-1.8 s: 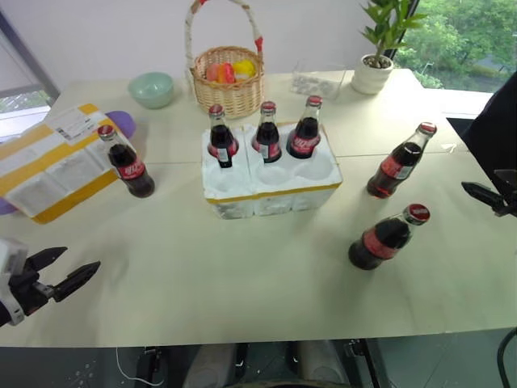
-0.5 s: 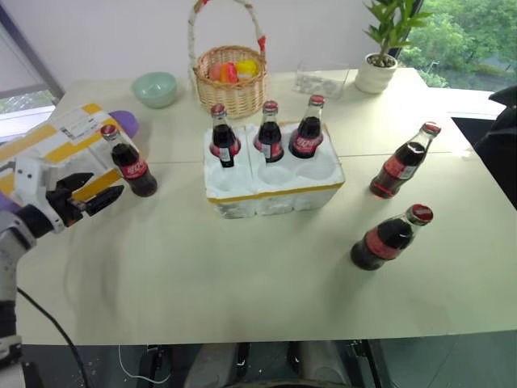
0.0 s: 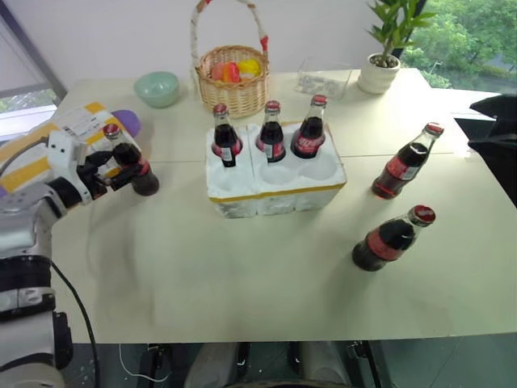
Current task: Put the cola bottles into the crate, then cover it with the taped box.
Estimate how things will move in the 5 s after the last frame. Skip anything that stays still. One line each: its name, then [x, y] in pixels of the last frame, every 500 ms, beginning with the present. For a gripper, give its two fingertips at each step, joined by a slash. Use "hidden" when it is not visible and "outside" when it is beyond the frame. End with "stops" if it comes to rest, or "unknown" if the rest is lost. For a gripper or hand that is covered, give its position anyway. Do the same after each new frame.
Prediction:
glass cola bottle: [130, 161] [132, 158] [118, 125] [175, 105] [218, 114] [233, 129] [236, 142] [234, 151] [230, 161] stops
left gripper: [114, 152]/[142, 166] [131, 154]/[154, 164] [121, 122]/[145, 135] [183, 105]/[203, 128] [223, 113]/[242, 136] [236, 126]/[253, 151] [239, 138]/[253, 162] [234, 147]/[248, 170] [218, 152]/[230, 180] [211, 172]/[210, 209] [222, 185]/[213, 226]
right gripper: [470, 106]/[468, 144] [469, 103]/[465, 140] [457, 120]/[451, 157] [452, 130]/[443, 166] [452, 137]/[441, 172] [453, 138]/[442, 172] [454, 138]/[442, 171] [453, 140]/[440, 172] [453, 139]/[440, 172] [478, 166]/[459, 196] [454, 221]/[428, 246]

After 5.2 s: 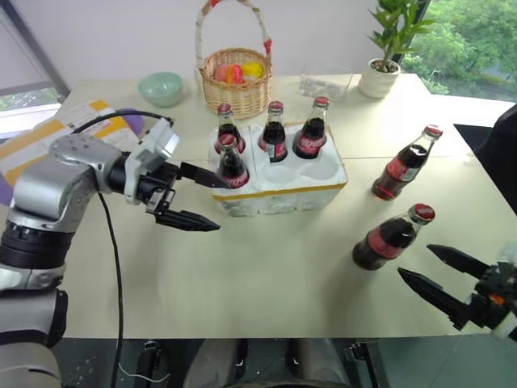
glass cola bottle: [391, 238] [391, 238] [391, 237] [372, 121] [292, 134] [284, 147] [275, 160] stops
glass cola bottle: [405, 162] [405, 162] [405, 162] [405, 162] [405, 162] [405, 162] [405, 162] [405, 162] [405, 162] [398, 134] [364, 111]
left gripper: [229, 187]/[221, 227] [232, 183]/[224, 226] [234, 183]/[226, 226] [222, 174]/[220, 216] [208, 171]/[214, 212] [214, 165]/[220, 207] [220, 160]/[225, 203] [229, 157]/[234, 200] [232, 156]/[237, 198] [229, 154]/[236, 196] [225, 151]/[233, 193]
right gripper: [427, 246]/[397, 269] [406, 233]/[378, 251] [389, 222]/[364, 235] [352, 108]/[332, 137] [283, 129]/[267, 147] [313, 152]/[293, 172] [343, 174]/[319, 196] [398, 169]/[368, 180] [411, 156]/[382, 162] [392, 120]/[368, 126] [351, 99]/[330, 109]

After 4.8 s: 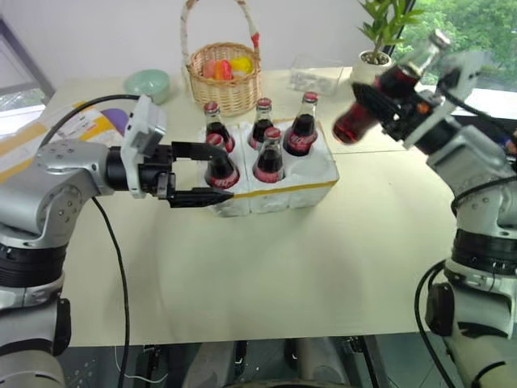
glass cola bottle: [388, 91] [328, 141] [321, 148] [313, 155] [315, 158] stops
white foam box with yellow tape: [62, 159] [62, 159] [62, 159] [62, 159] [62, 159] [62, 159] [63, 156] [65, 151] [79, 155] [96, 178] [106, 182]
left gripper: [226, 153]/[234, 195] [222, 150]/[231, 191] [152, 163]/[165, 198] [83, 177]/[99, 204] [33, 184]/[48, 210] [17, 183]/[30, 208] [17, 181]/[28, 200] [18, 179]/[26, 190] [18, 193]/[26, 203] [37, 222]/[45, 233] [46, 220]/[58, 239]
right gripper: [376, 78]/[352, 84] [315, 132]/[297, 147] [340, 128]/[324, 153] [365, 124]/[351, 158] [381, 103]/[369, 150] [397, 84]/[384, 137] [409, 80]/[393, 132] [416, 79]/[397, 131] [409, 82]/[392, 130] [392, 109]/[382, 157] [388, 115]/[380, 165]

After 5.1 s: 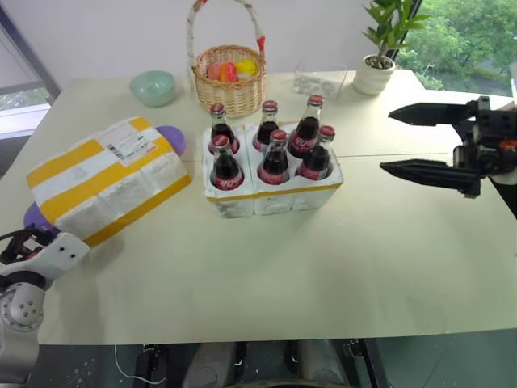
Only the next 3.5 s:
white foam box with yellow tape: [107, 181] [107, 179] [109, 167] [74, 67] [231, 58] [248, 88] [266, 119] [276, 137]
left gripper: [47, 217]/[60, 239] [53, 204]/[61, 217] [55, 196]/[61, 205] [2, 99]/[10, 109] [133, 61]/[136, 73] [151, 82]/[157, 104] [169, 103]/[178, 135] [164, 124]/[176, 162]
right gripper: [388, 116]/[380, 165] [388, 116]/[378, 164] [393, 116]/[380, 163] [397, 118]/[383, 166] [396, 124]/[381, 168] [399, 121]/[383, 165] [403, 119]/[385, 162] [406, 117]/[387, 158]

